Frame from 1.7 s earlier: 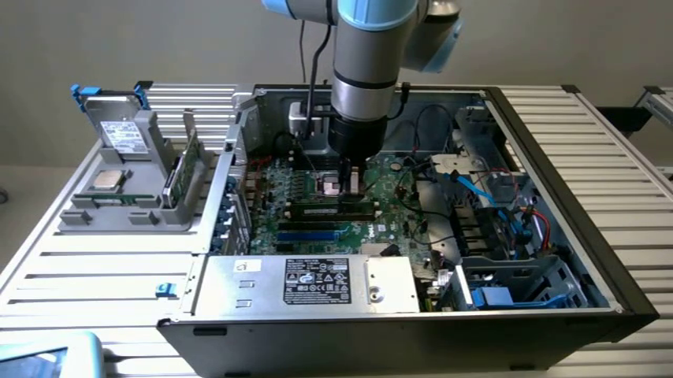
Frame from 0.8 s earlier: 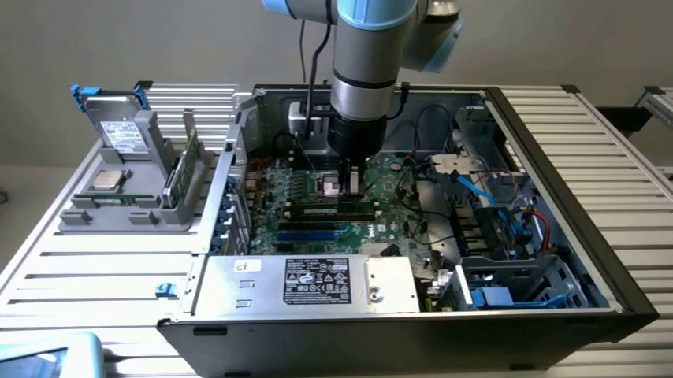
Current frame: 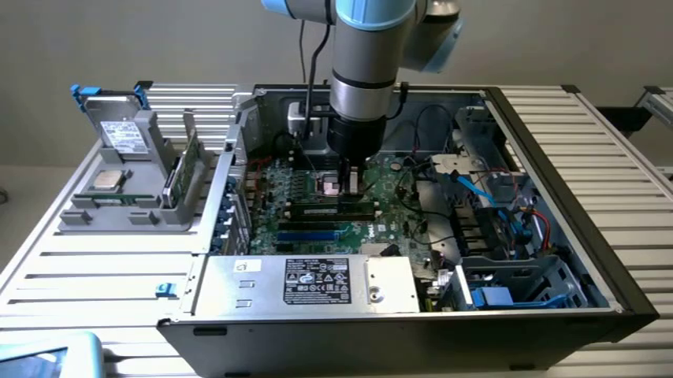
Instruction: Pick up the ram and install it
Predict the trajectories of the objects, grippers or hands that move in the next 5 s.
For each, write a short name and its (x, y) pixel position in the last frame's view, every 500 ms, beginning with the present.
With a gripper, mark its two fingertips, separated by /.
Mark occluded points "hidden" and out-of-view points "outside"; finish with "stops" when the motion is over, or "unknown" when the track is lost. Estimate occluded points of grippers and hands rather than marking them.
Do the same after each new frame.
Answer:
gripper: (344, 206)/(344, 208) (344, 206)/(344, 208) (344, 205)/(344, 208) (344, 203)/(344, 209) (346, 198)/(347, 204) (354, 191)/(354, 197) (355, 190)/(356, 196) (355, 190)/(356, 196) (355, 191)/(355, 195) stops

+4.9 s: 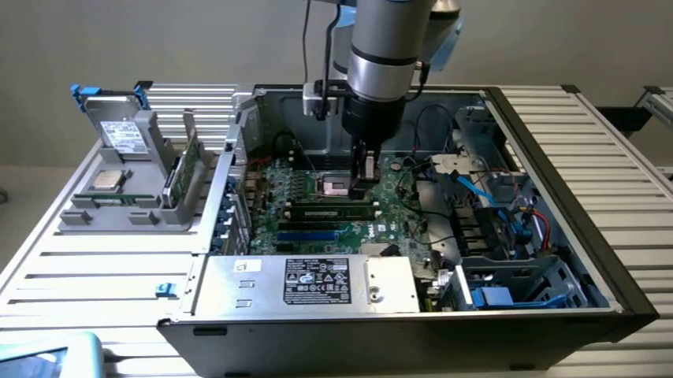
gripper: (356, 195)/(356, 196) (358, 197)/(358, 197) (358, 197)/(358, 198) (358, 199)/(358, 200) (357, 201)/(357, 201) (357, 202)/(357, 203) (357, 204)/(357, 204) (357, 206)/(357, 207) (356, 205)/(356, 206) (346, 204)/(346, 205) (333, 204)/(333, 205)

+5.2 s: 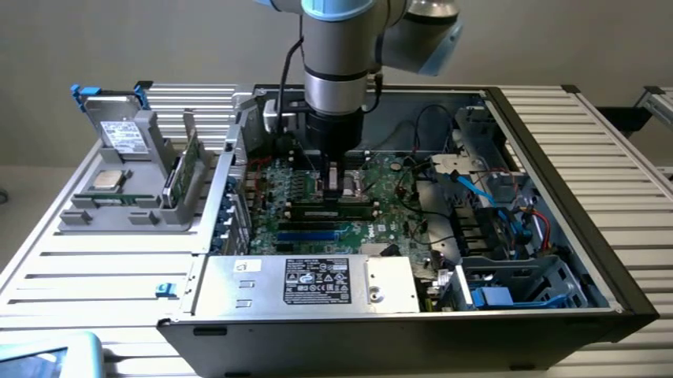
gripper: (330, 204)/(330, 205) (328, 204)/(328, 204) (328, 204)/(328, 204) (328, 207)/(328, 207) (329, 204)/(329, 205) (332, 196)/(332, 196) (339, 192)/(339, 192) stops

